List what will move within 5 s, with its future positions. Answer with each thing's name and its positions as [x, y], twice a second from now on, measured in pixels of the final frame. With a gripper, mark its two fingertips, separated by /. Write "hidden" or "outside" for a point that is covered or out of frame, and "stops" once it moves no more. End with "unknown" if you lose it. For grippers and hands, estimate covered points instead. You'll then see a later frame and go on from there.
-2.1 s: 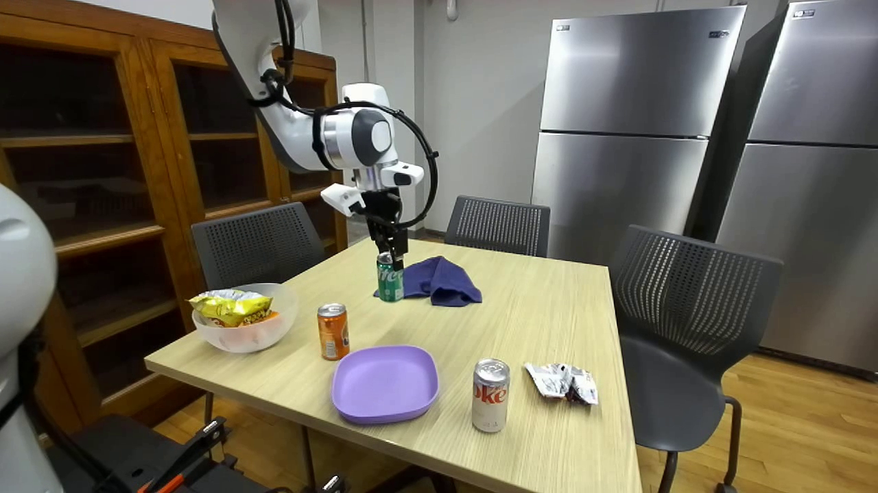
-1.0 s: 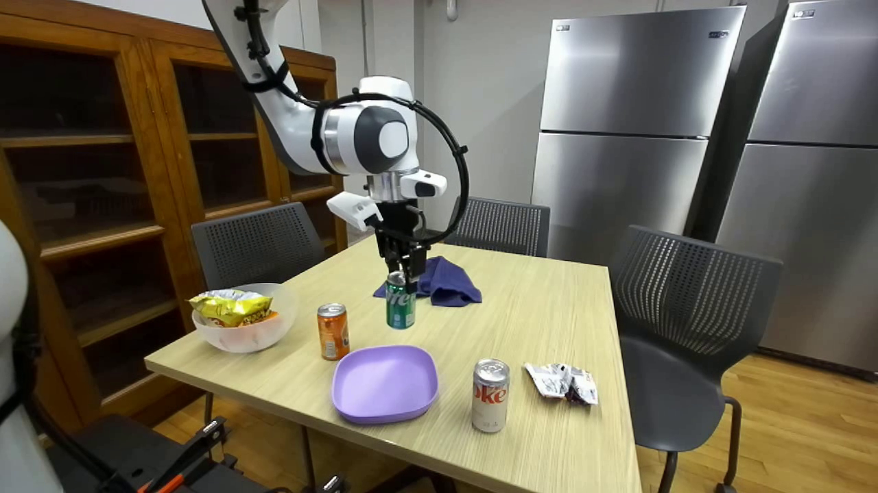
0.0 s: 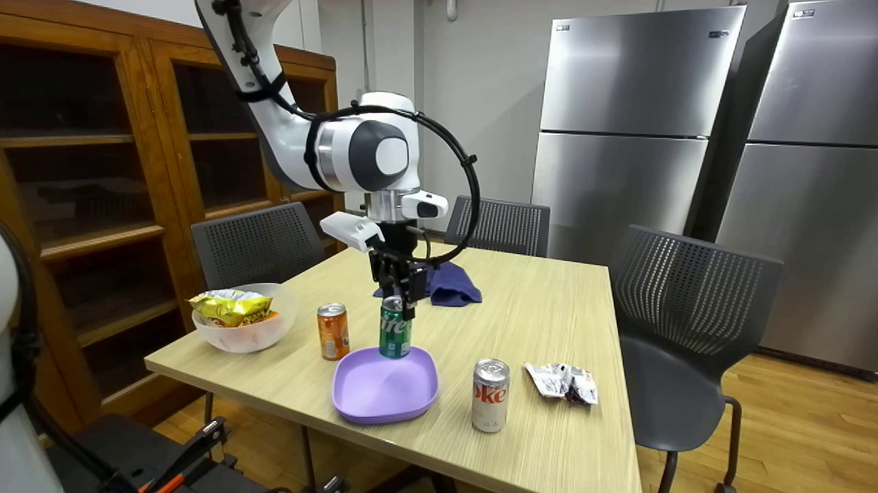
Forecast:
green Sprite can: [395, 327] [397, 339] [399, 348] [404, 351] stops
gripper: [409, 318]/[389, 307] [410, 329]/[390, 318] [411, 338]/[392, 327] [416, 339]/[397, 328] [425, 331]/[396, 315] [426, 312]/[397, 297] [419, 295]/[389, 282] [399, 284]/[369, 273] [372, 288]/[341, 277] [356, 293]/[327, 283] [345, 303]/[317, 292]

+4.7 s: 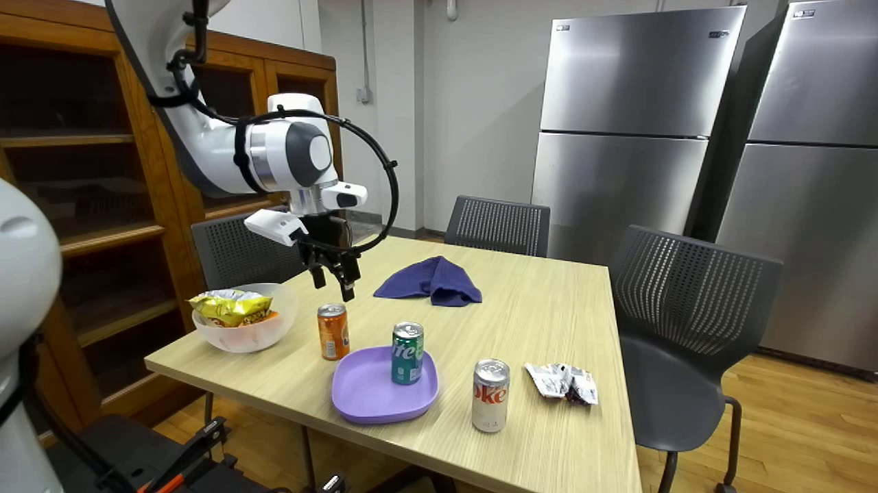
orange soda can: [333, 331] [333, 331] [333, 331] [333, 331] [333, 331] [333, 331] [331, 328] [335, 318] [346, 314] [356, 319] [363, 330]
gripper: [349, 298]/[321, 287] [342, 307]/[315, 296] [342, 313]/[315, 302] [344, 311]/[317, 301] [343, 314]/[317, 305] [341, 319]/[318, 311] [339, 320]/[321, 314] [344, 309]/[326, 302] [355, 303]/[338, 295] [366, 310]/[348, 302] [374, 322]/[354, 313]

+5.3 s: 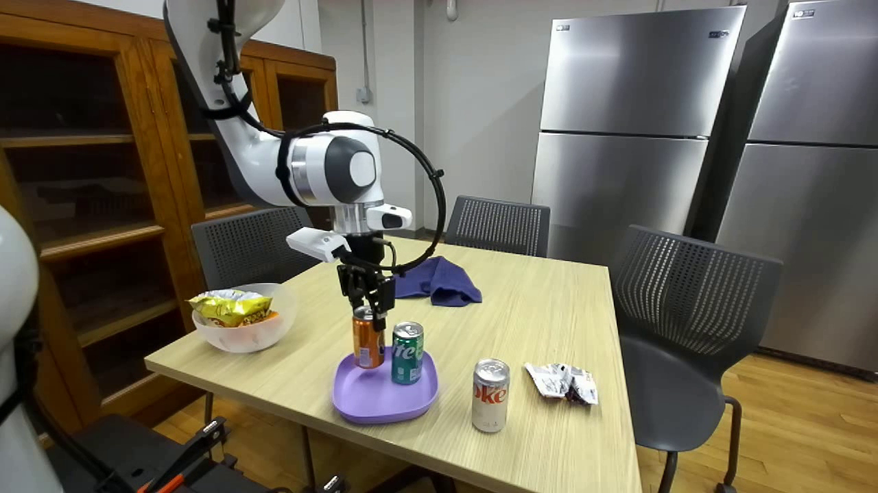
orange soda can: [369, 337] [370, 344] [370, 351] stops
gripper: [380, 328]/[360, 320] [381, 340]/[360, 331] [385, 341]/[359, 331] [394, 326]/[360, 316] [408, 300]/[374, 291] [437, 291]/[405, 280] [464, 300]/[438, 284] [468, 304]/[444, 288] [473, 314]/[450, 295] [491, 334]/[470, 310] [494, 358]/[474, 331]

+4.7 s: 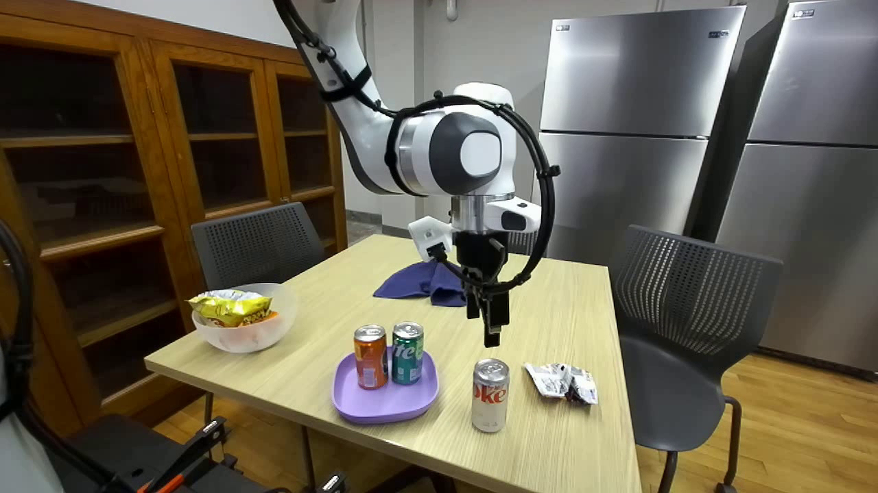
silver Diet Coke can: [490, 396] [490, 396] [490, 396] [490, 396] [489, 396] [487, 397] [486, 398] [461, 391] [433, 377] [408, 361] [397, 360]
gripper: [493, 346]/[473, 320] [495, 370]/[475, 340] [488, 395]/[470, 363] [493, 403]/[475, 372] [497, 403]/[482, 376] [501, 403]/[489, 381] [494, 401]/[481, 379] [468, 394]/[455, 371] [440, 380]/[425, 358] [413, 362]/[398, 343] [403, 359]/[386, 342]

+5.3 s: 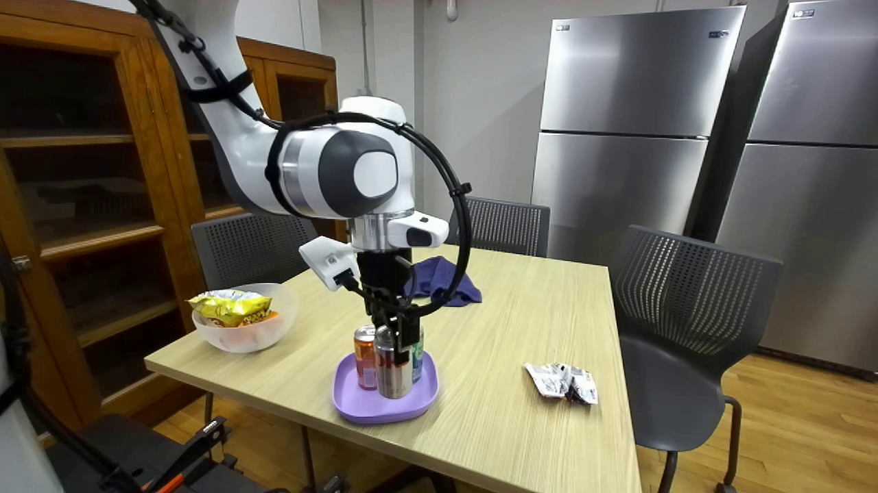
gripper: [402, 362]/[383, 345] [399, 368]/[380, 352] [396, 374]/[377, 358] [396, 374]/[377, 358] [397, 375]/[378, 359] [407, 372]/[380, 351] [418, 356]/[390, 333] [440, 337]/[412, 313] [482, 326]/[449, 302] [499, 329]/[464, 306] [499, 332]/[463, 309]

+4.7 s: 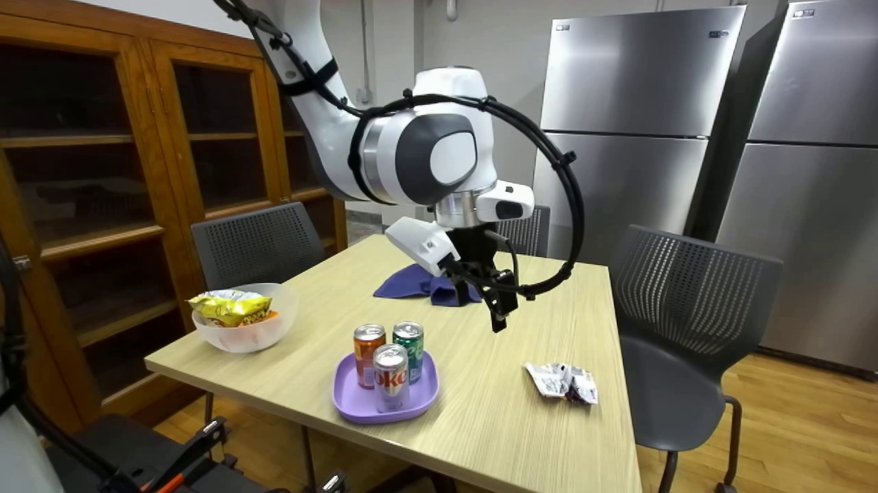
gripper: [499, 329]/[464, 306] [501, 335]/[465, 311] [519, 342]/[481, 318] [545, 344]/[504, 322] [566, 349]/[523, 327] [579, 357]/[533, 336] [585, 367]/[540, 348] [584, 375]/[540, 355] [587, 380]/[542, 360] [579, 382]/[549, 368] [566, 377]/[563, 375]

